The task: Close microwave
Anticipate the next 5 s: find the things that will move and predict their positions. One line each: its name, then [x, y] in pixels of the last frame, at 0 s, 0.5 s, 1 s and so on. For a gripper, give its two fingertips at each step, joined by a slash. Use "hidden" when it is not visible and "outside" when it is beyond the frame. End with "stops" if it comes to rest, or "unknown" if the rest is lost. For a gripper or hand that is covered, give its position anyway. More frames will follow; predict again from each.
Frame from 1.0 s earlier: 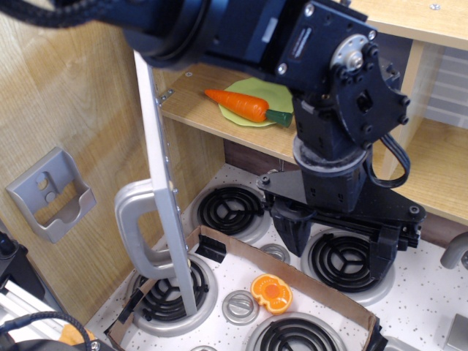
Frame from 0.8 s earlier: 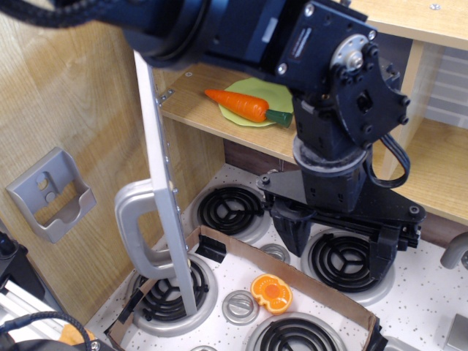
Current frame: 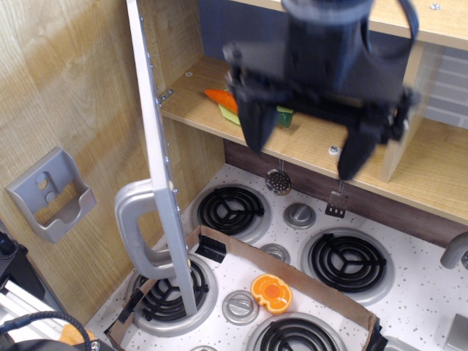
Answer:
gray microwave door: [156, 139] [156, 139] [156, 139] [156, 139] [156, 139] [185, 137] [221, 132] [250, 119] [263, 110] [271, 101] [276, 92]
black robot gripper: [257, 152]/[345, 179] [162, 111]/[252, 148] [64, 83]/[154, 129] [40, 137]/[117, 173] [48, 176]/[112, 205] [116, 163]/[176, 192] [185, 141]/[243, 170] [236, 118]/[293, 145] [268, 99]/[324, 125] [292, 80]/[351, 106] [320, 61]/[378, 86]

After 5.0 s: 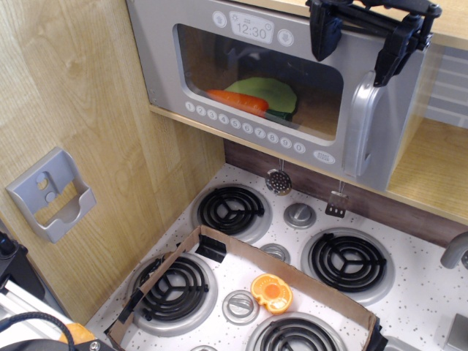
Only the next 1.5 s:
black robot gripper: [320, 61]/[378, 86] [323, 60]/[381, 86] [327, 64]/[386, 91] [312, 78]/[374, 105]

